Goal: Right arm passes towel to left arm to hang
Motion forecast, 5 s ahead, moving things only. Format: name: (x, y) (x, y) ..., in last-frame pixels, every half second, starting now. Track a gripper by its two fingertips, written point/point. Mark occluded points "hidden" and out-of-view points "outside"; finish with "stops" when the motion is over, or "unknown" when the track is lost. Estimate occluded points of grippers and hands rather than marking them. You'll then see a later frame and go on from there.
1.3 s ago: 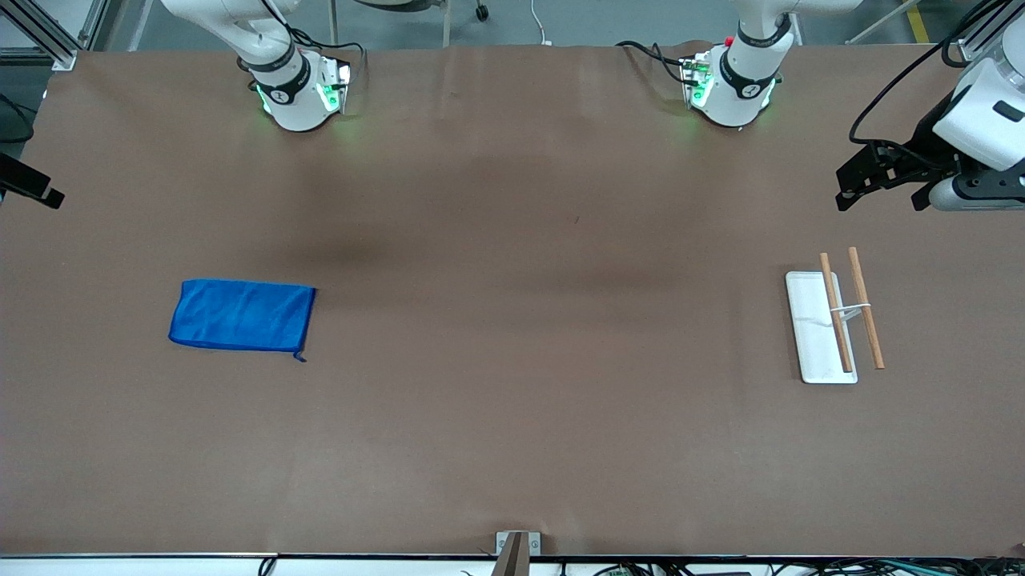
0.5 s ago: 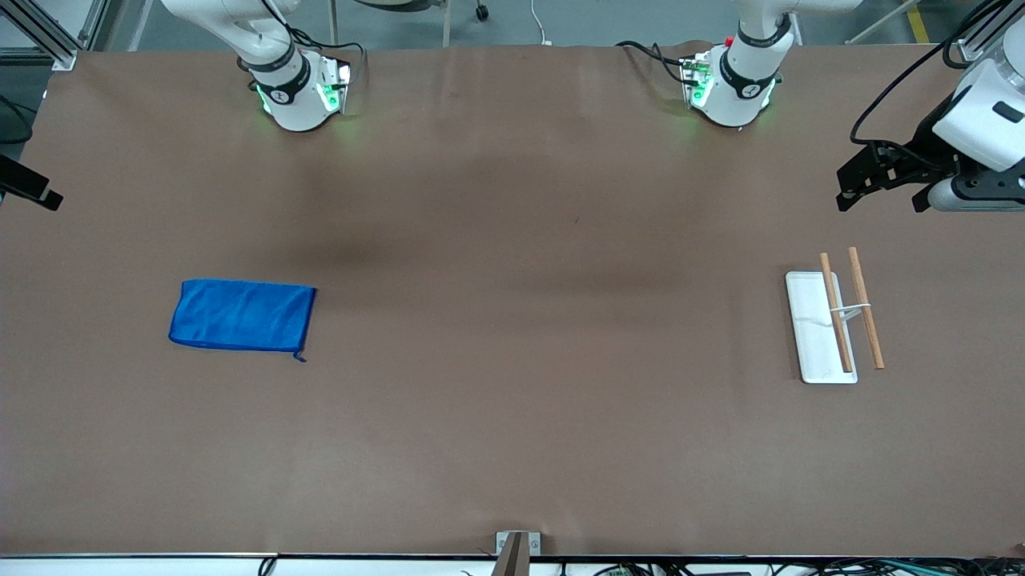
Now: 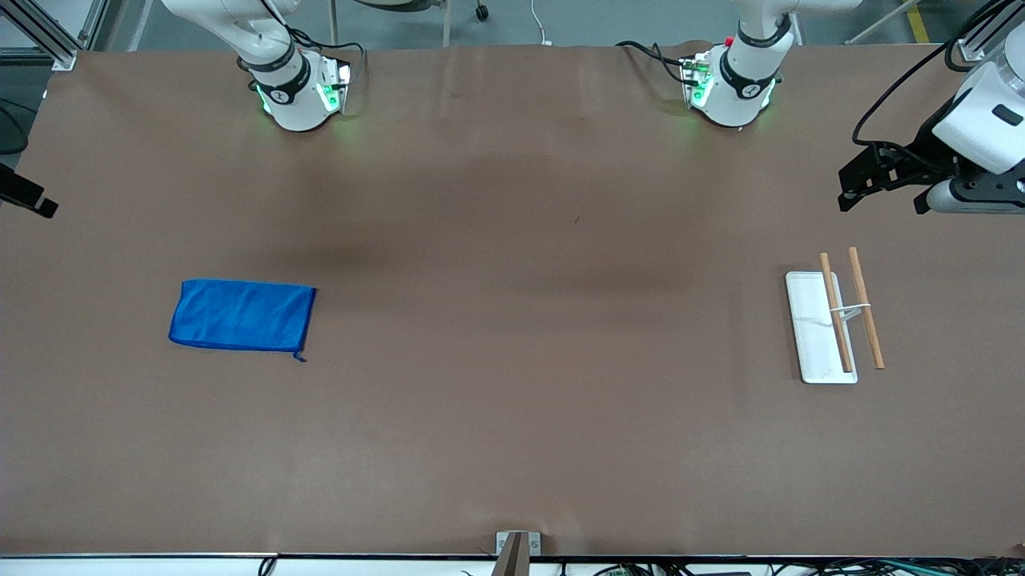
blue towel: (242, 315) (242, 315) (242, 315) (242, 315) (242, 315) (243, 317) (242, 317) (241, 312) (273, 297) (354, 266) (432, 236)
robot's left gripper: (843, 206)/(912, 208) (841, 208)/(910, 210) (839, 209)/(908, 211) (837, 208)/(905, 211) (837, 208)/(905, 211) (836, 208)/(904, 211) (833, 209)/(901, 211) (817, 213)/(885, 216) (811, 220)/(878, 223) (805, 221)/(872, 225) (770, 209)/(832, 218)
robot's right gripper: outside/(53, 212) (53, 250)/(108, 261) (151, 288)/(196, 295) (189, 306)/(231, 310) (204, 308)/(245, 311) (225, 309)/(253, 311) (236, 310)/(238, 310) (223, 303)/(224, 303) (249, 286)/(251, 286) (336, 257)/(337, 257) (431, 213)/(433, 213)

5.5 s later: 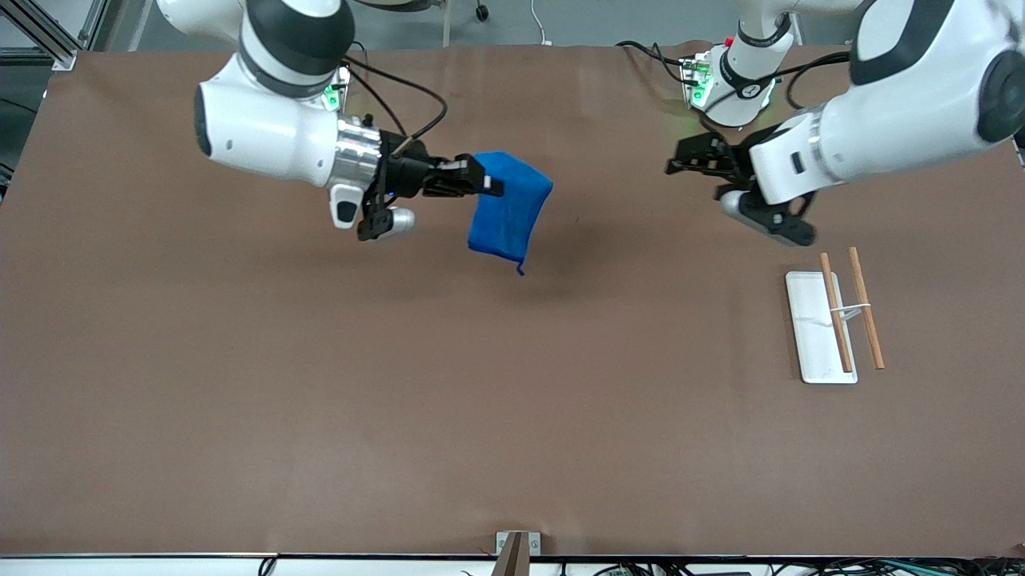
blue towel: (509, 206) (533, 197) (536, 194) (541, 187) (544, 181) (545, 179) (546, 178) (548, 182) (556, 192) (592, 226) (629, 260)
robot's left gripper: (669, 168)/(713, 192) (609, 141)/(632, 168) (579, 151)/(586, 173) (559, 166)/(559, 182) (573, 183)/(566, 201) (569, 185)/(563, 201) (558, 182)/(553, 196) (557, 192)/(556, 194) (567, 198)/(567, 199) (592, 214)/(592, 215) (649, 235)/(649, 235)
robot's right gripper: (507, 190)/(509, 189) (532, 180)/(533, 179) (535, 176)/(537, 175) (550, 161)/(551, 160) (550, 161)/(552, 160) (550, 160)/(553, 159) (552, 159)/(554, 158) (553, 159)/(556, 158) (551, 162)/(557, 158) (463, 213)/(496, 200) (322, 251)/(368, 253)

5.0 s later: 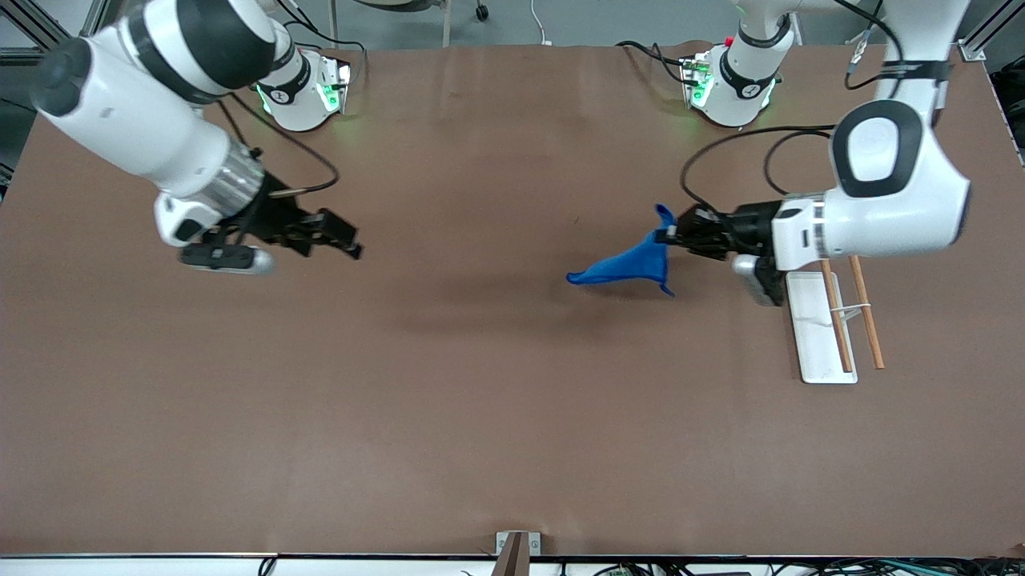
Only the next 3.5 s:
blue towel: (631, 262) (768, 288) (846, 295) (843, 297) (829, 302) stops
robot's left gripper: (656, 237)/(656, 238) (790, 267)/(791, 267) (892, 272)/(892, 272) (931, 277)/(935, 278) (943, 274)/(968, 275) (931, 285)/(986, 293) (860, 241)/(926, 246) (877, 183)/(951, 187)
robot's right gripper: (312, 253)/(359, 255) (163, 239)/(212, 256) (49, 213)/(106, 231) outside/(67, 208) (1, 188)/(71, 201) stops

